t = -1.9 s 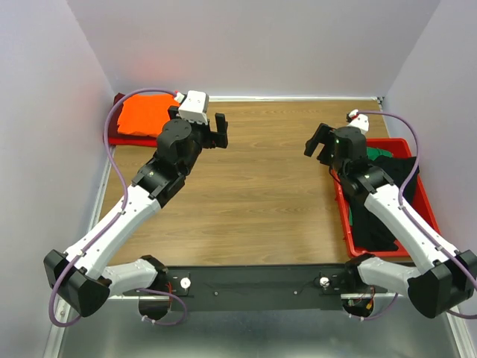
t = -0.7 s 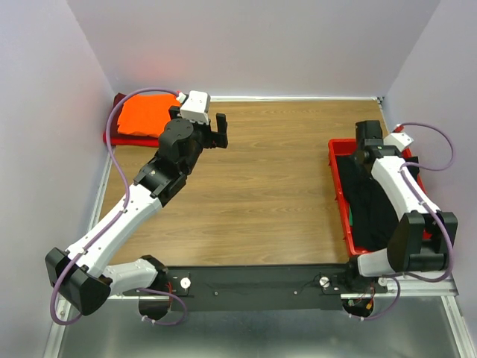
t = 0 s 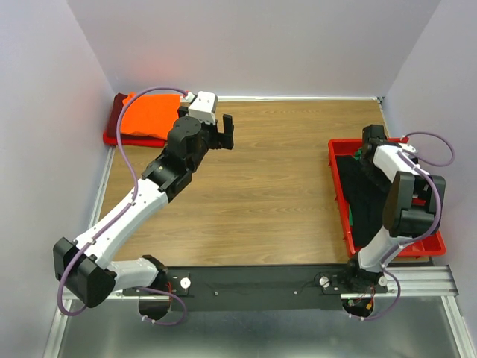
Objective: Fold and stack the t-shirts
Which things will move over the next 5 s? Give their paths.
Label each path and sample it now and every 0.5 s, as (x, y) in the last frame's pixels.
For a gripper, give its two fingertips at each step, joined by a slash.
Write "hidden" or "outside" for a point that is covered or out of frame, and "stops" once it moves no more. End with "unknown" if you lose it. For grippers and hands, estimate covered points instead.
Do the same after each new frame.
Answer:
black t-shirt: (375, 198) (369, 183) (355, 143) (318, 117) (261, 118) (263, 138) (270, 142) (270, 142) (270, 142) (270, 145) (256, 104)
robot's left gripper: (205, 120)/(232, 125) (207, 121)/(234, 127) (208, 119)/(235, 124) (203, 101)/(232, 102) (205, 101)/(233, 98) (214, 122)/(239, 120) (225, 137)/(248, 138) (239, 154)/(258, 157) (253, 158)/(258, 159) (246, 137)/(246, 137) (183, 101)/(183, 101)
robot's right gripper: (376, 179)/(389, 191) (380, 183)/(380, 183) (372, 133)/(372, 133) (299, 64)/(299, 64) (257, 103)/(257, 103) (261, 128)/(277, 127) (270, 146)/(286, 146) (275, 155)/(292, 157) (280, 153)/(291, 155) (288, 130)/(288, 130) (285, 67)/(285, 67)

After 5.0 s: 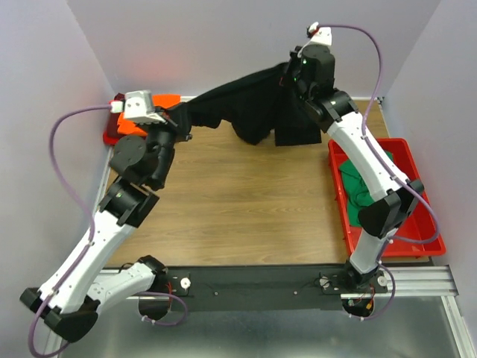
black t-shirt: (256, 104) (229, 112) (242, 137) (250, 142) (252, 142) (252, 142) (251, 142) (250, 143) (247, 144) (239, 154) (238, 160)
robot's left gripper: (182, 101)/(182, 101) (139, 88)/(139, 88) (134, 66)/(134, 66) (210, 125)/(219, 124) (224, 169)/(235, 169) (224, 177)/(237, 176) (228, 176)/(228, 176) (225, 177)/(225, 177) (220, 172)/(220, 172) (195, 152)/(195, 152) (161, 123)/(161, 123)
robot's right gripper: (285, 66)/(285, 66) (245, 61)/(245, 61) (269, 94)/(269, 94) (286, 119)/(301, 122) (264, 151)/(279, 152) (262, 154)/(276, 155) (259, 159)/(272, 160) (244, 171)/(256, 169) (257, 172)/(257, 172) (293, 132)/(293, 132) (333, 116)/(333, 116)

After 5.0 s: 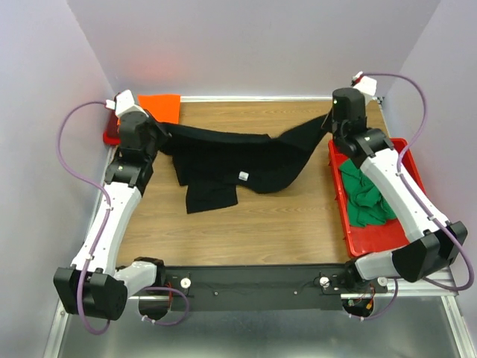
black t-shirt: (238, 160) (235, 121) (230, 79) (234, 110) (237, 146) (236, 153) (232, 155) (231, 160) (232, 162) (232, 162) (238, 163)
robot's left gripper: (161, 123)/(161, 123) (143, 80)/(143, 80) outside (141, 79)/(141, 79) (155, 170)/(155, 170) (153, 188)/(153, 188) (142, 178)/(142, 178) stops
robot's right gripper: (333, 116)/(333, 116) (351, 57)/(351, 57) outside (340, 97)/(340, 97) (314, 188)/(314, 188) (282, 219)/(282, 219) (257, 222)/(257, 222) (271, 218)/(285, 218) (292, 198)/(303, 201) (291, 198)/(294, 199) (309, 192)/(309, 192)

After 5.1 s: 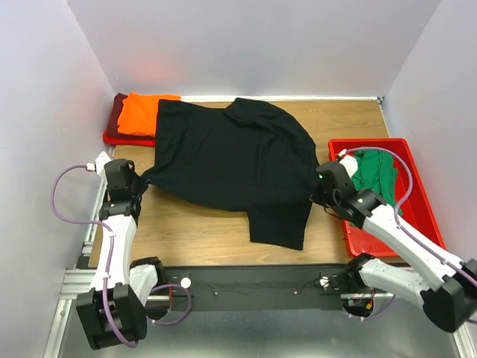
black t-shirt: (239, 163) (237, 149) (233, 124) (225, 124) (222, 59) (235, 63) (236, 134) (237, 144) (239, 152) (241, 155) (241, 158)
robot's left gripper: (141, 179)/(141, 179) (127, 141)/(127, 141) (93, 70)/(93, 70) (104, 38)/(104, 38) outside (123, 32)/(123, 32) (147, 147)/(147, 147) (147, 179)/(147, 179) (149, 195)/(149, 195) (145, 189)/(145, 189) (144, 195)/(148, 190)
robot's right gripper: (313, 192)/(313, 192) (324, 139)/(324, 139) (362, 63)/(362, 63) (326, 29)/(326, 29) outside (317, 47)/(317, 47) (311, 148)/(311, 148) (318, 185)/(318, 185) (322, 201)/(322, 201) (327, 199)/(327, 199) (327, 197)/(327, 197)

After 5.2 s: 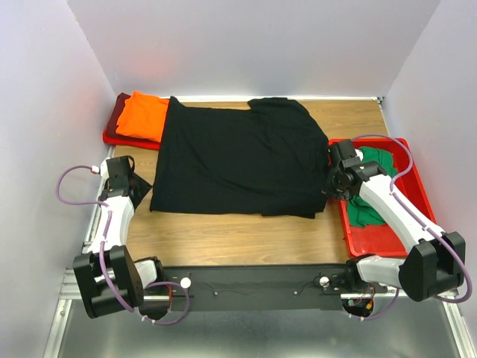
robot's left gripper: (140, 194)/(147, 187) (151, 201)/(155, 196) (156, 205)/(160, 201) (148, 205)/(155, 196) (146, 209)/(152, 201) (147, 203)/(147, 203) (137, 190)/(137, 190) (127, 185)/(127, 185) (128, 184)/(128, 184) (141, 173)/(141, 173) (149, 155)/(149, 155)
robot's right gripper: (327, 195)/(327, 195) (329, 193)/(329, 193) (330, 190)/(330, 190) (329, 189)/(329, 189) (328, 189)/(328, 189) (327, 188)/(327, 188) (326, 190)/(326, 190) (326, 196)/(326, 196) (328, 204)/(328, 204) (315, 181)/(315, 181) (320, 168)/(320, 168)

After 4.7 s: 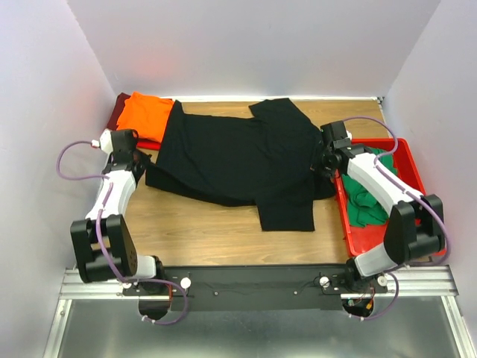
robot's left gripper: (145, 159)/(145, 159) (149, 155)/(149, 155) (148, 155)/(150, 151) (146, 172)/(151, 165) (155, 184)/(160, 178) (156, 184)/(157, 183) (152, 187)/(152, 187) (152, 189)/(152, 189) (151, 185)/(151, 185) stops
robot's right gripper: (314, 171)/(314, 171) (319, 167)/(319, 167) (318, 166)/(318, 166) (309, 165)/(320, 170) (302, 190)/(314, 195) (297, 205)/(310, 209) (295, 214)/(309, 218) (294, 217)/(294, 217) (286, 161)/(286, 161) (284, 135)/(284, 135) (283, 127)/(283, 127)

